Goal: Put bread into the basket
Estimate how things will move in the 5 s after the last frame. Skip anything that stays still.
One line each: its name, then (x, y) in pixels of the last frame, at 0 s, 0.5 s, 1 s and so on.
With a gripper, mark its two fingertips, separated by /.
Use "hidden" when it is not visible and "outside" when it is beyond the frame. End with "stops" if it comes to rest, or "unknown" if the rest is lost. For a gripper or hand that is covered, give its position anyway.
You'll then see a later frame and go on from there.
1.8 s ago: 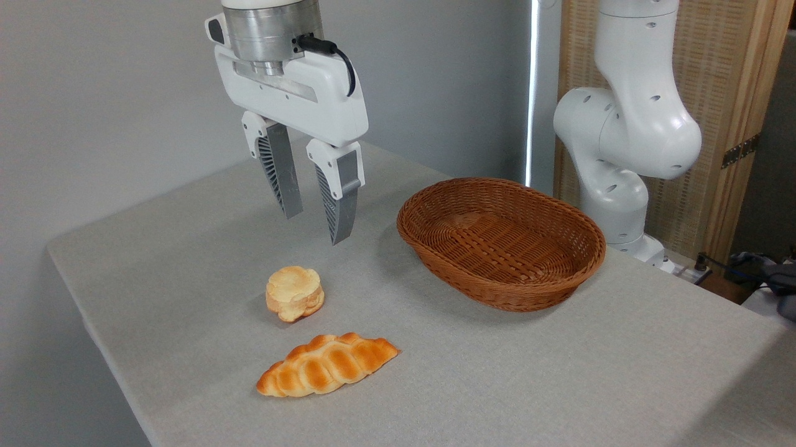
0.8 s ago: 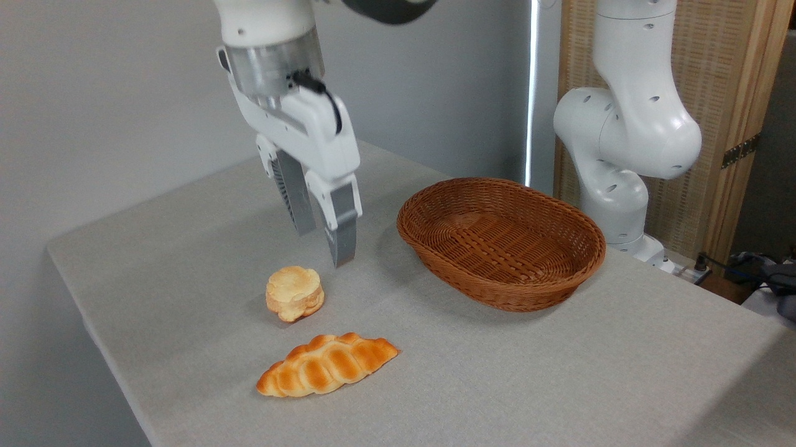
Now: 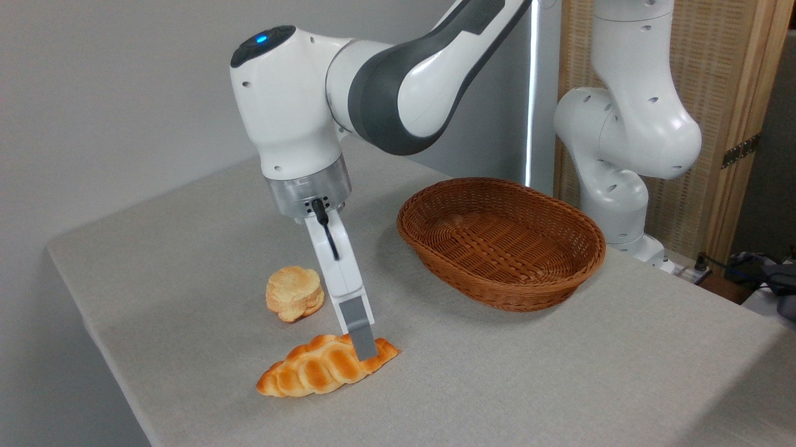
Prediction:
long golden croissant bread: (326, 365) (326, 365) (325, 365) (323, 364) (326, 353) (329, 343) (348, 317) (390, 269) (433, 221) (457, 211) (464, 210)
white gripper with grey fingers: (348, 317)/(368, 358) (340, 335)/(358, 376) (332, 350)/(345, 390) (331, 353)/(341, 392) (334, 343)/(344, 376) (337, 334)/(348, 360) (356, 308)/(366, 330) (399, 260)/(408, 278) (442, 212)/(451, 226) (464, 203)/(473, 217) (470, 203)/(477, 217)

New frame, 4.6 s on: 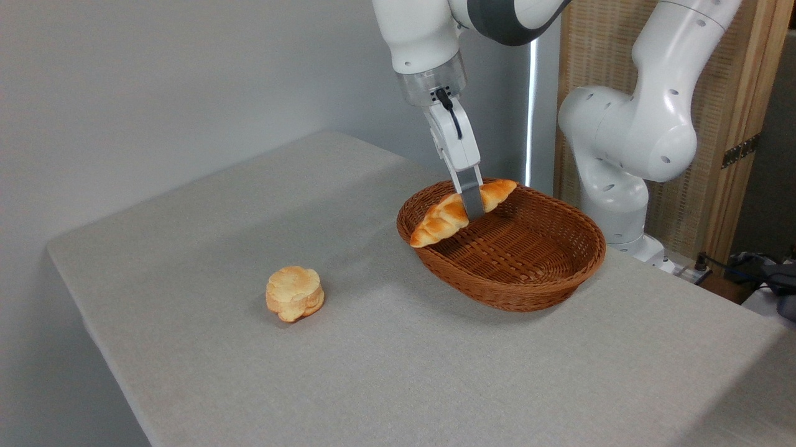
long golden croissant bread: (461, 211) (464, 210) (465, 210) (474, 236) stops
white gripper with grey fingers: (468, 204)/(476, 217) (470, 203)/(477, 216) (471, 202)/(478, 216) (469, 199)/(481, 225) (399, 170)/(424, 196) (311, 186)/(345, 214) (289, 191)/(326, 219) (285, 192)/(323, 220) stops

